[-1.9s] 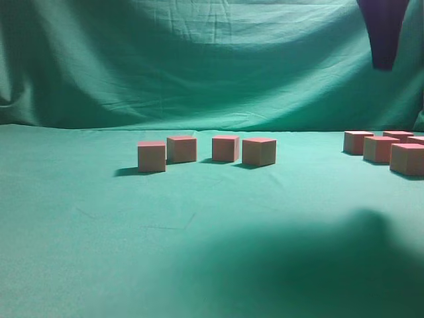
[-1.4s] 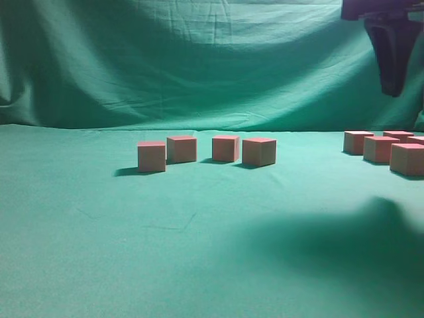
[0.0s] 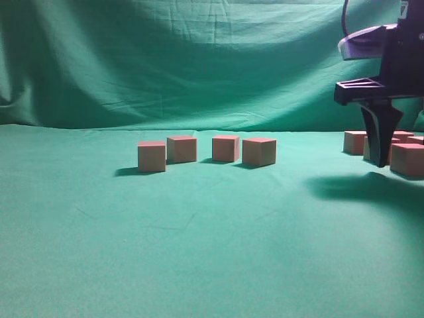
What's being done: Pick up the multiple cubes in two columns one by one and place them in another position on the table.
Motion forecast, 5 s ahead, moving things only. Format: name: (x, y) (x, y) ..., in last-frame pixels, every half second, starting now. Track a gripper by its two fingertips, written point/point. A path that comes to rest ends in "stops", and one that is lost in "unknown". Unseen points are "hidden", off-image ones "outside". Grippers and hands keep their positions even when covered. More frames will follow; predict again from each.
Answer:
pink cube: (409, 160) (344, 119) (279, 79) (209, 90) (179, 143) (171, 157) (170, 163) stops
black robot gripper: (380, 166)/(423, 160) (318, 129)/(359, 123) (255, 92)/(294, 86) (186, 105)/(222, 97) (159, 157)/(193, 147) (154, 171)/(186, 161) (146, 176)/(191, 164) (130, 179)/(204, 162) outside outside outside

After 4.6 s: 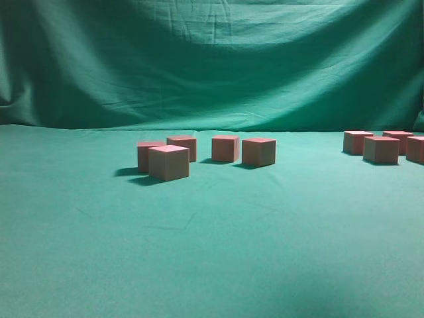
pink cube: hidden hidden hidden hidden hidden hidden (241, 106) (218, 146) (213, 156) (209, 160) (208, 167)
black robot gripper: outside outside (423, 154)/(423, 149) (423, 164)/(423, 160) (376, 154)/(384, 147) (289, 127)/(312, 117) (222, 124)/(253, 111) (202, 162)/(229, 148) (198, 172)/(225, 159) (194, 175)/(221, 162) (195, 183)/(221, 169)

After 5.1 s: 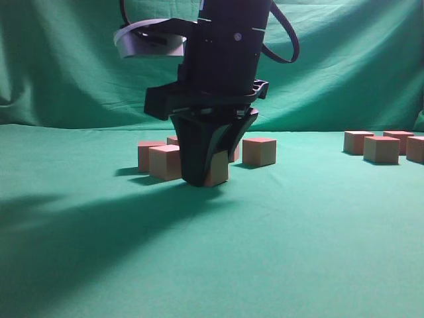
pink cube: (382, 150) (382, 150) (382, 150) (382, 150) (382, 150) (382, 150) (382, 150) (382, 150) (383, 128) (371, 35) (317, 26)
black robot gripper: (195, 184)/(221, 170) (184, 168)/(228, 149) (173, 114)/(227, 101) outside (401, 44)/(423, 41) (367, 107)/(421, 105) (355, 139)/(408, 138) (353, 160)/(402, 159) (363, 139)/(398, 135) (349, 46)/(389, 42) (290, 43)/(342, 34)

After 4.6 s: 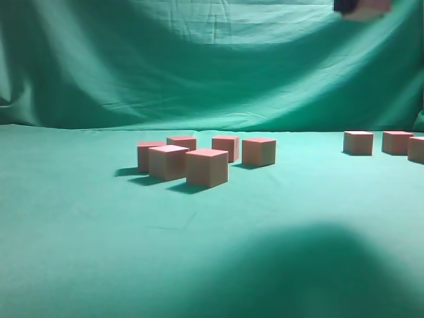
pink cube: (366, 3) (300, 37) (271, 122) (250, 163) (246, 173) (243, 176) stops
black robot gripper: (343, 13)/(386, 9) (271, 57)/(326, 46) (244, 142)/(288, 132) (227, 181)/(267, 170) (224, 192)/(263, 180) (210, 192)/(274, 182) (213, 115)/(305, 107) outside outside (412, 131)/(423, 127) (406, 150)/(423, 146)

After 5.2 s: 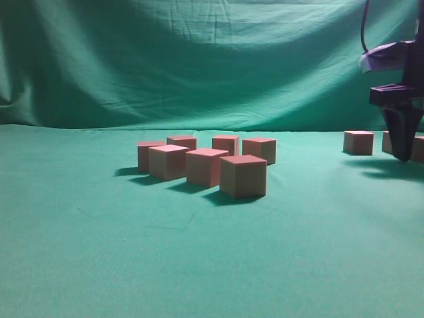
pink cube: (422, 150) (423, 150) (385, 12) hidden (255, 15) (264, 100) (263, 152) (255, 183) (255, 194) stops
black robot gripper: (403, 160)/(423, 156) (413, 161)/(423, 156) (367, 20)/(401, 14) outside (222, 23)/(285, 29) (229, 120)/(288, 122) (240, 175)/(285, 162) (236, 207)/(275, 189) (239, 219)/(275, 200) (231, 222)/(284, 192) (249, 195)/(314, 164)

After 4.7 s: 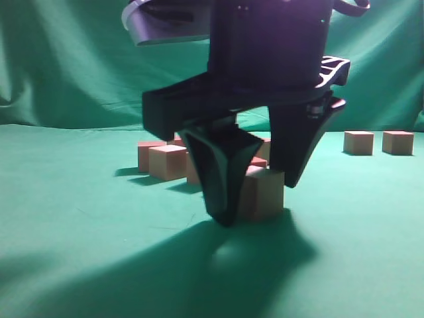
pink cube: (358, 142) (358, 142) (358, 142) (358, 142) (358, 142) (358, 142) (355, 142) (349, 95) (344, 51) hidden hidden
black robot gripper: (224, 225)/(291, 187) (268, 172)/(333, 145) (313, 118)/(375, 104) (357, 64)/(417, 63) (330, 119)/(380, 115) (322, 138)/(371, 135) (332, 144)/(363, 139) (330, 99)/(358, 94) (328, 58)/(354, 53) outside outside

